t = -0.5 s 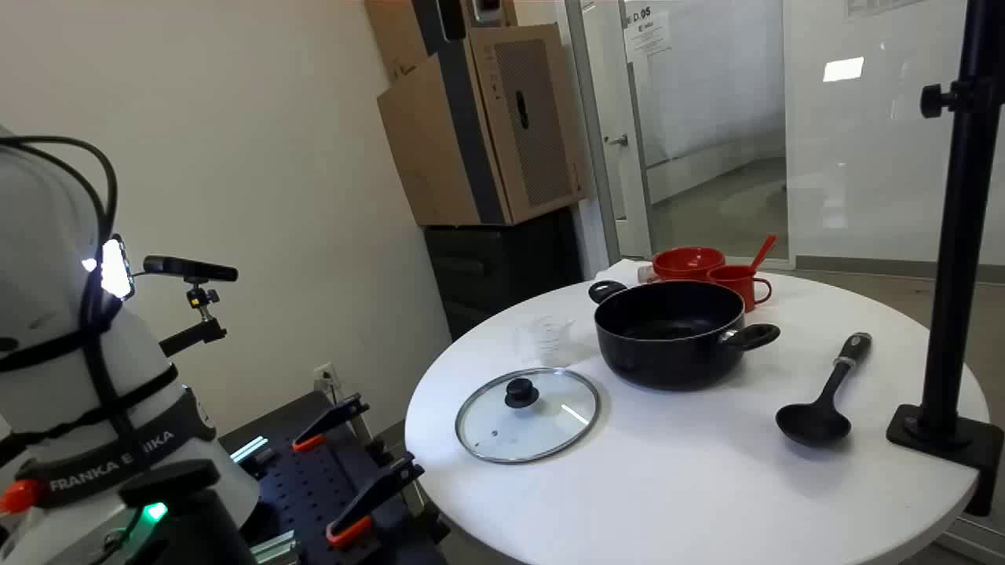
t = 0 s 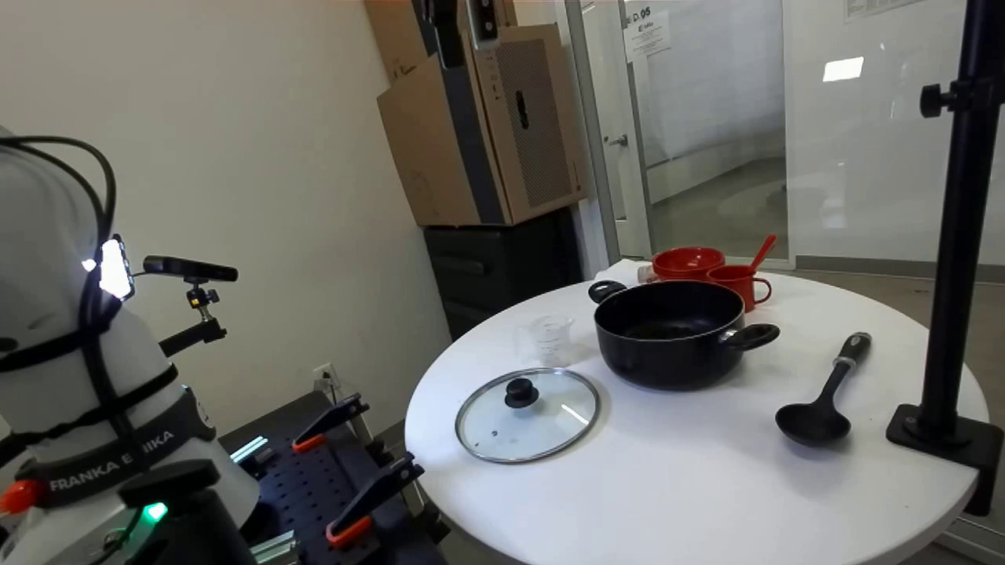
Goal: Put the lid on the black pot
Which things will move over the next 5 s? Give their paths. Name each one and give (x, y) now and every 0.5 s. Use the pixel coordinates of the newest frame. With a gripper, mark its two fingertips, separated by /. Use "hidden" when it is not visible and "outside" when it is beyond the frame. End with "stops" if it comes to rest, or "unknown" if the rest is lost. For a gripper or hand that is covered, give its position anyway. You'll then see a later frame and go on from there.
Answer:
glass lid with black knob: (528, 414) (528, 414) (528, 414) (528, 414) (528, 414) (528, 414) (528, 414) (528, 414) (528, 414) (519, 404) (510, 364)
gripper: (493, 51)/(461, 70) (484, 177)/(449, 188) (470, 274)/(437, 280) (469, 303)/(436, 306) (485, 326)/(456, 323) (528, 341)/(496, 336) (547, 359)/(515, 353) (543, 387)/(511, 378) (531, 398)/(509, 392) (521, 387)/(503, 381) (511, 348)/(494, 343)

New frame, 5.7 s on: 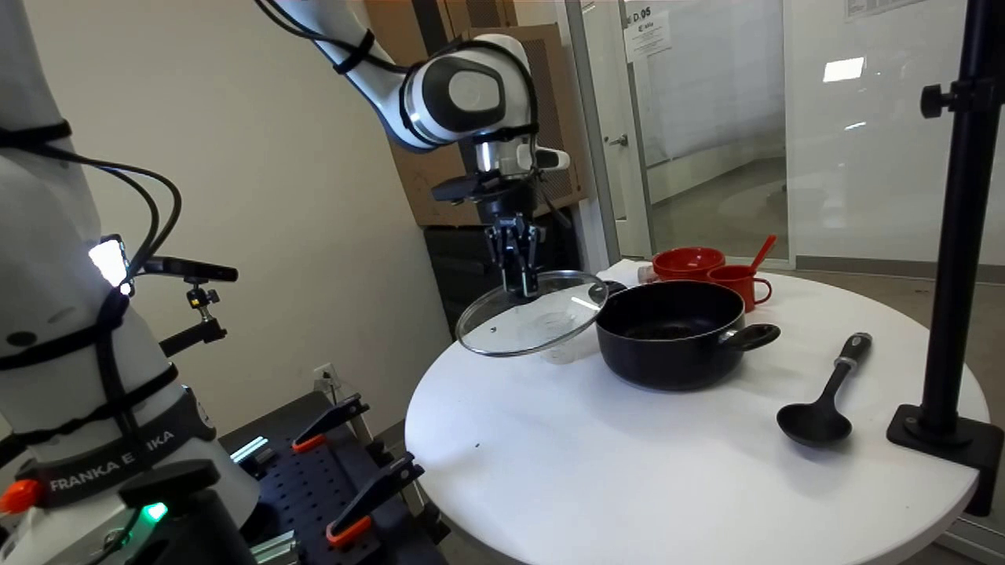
glass lid with black knob: (532, 312) (584, 289) (636, 265) (658, 291) (659, 275) (661, 282) (664, 295) (666, 303) (674, 308) stops
gripper: (531, 295)/(514, 291) (606, 258)/(586, 256) (633, 244)/(612, 242) (658, 273)/(637, 269) (660, 258)/(640, 254) (659, 256)/(638, 253) (667, 279)/(647, 274) (667, 288)/(647, 283) (674, 293)/(654, 288) (690, 300)/(654, 290) (688, 277)/(647, 270)

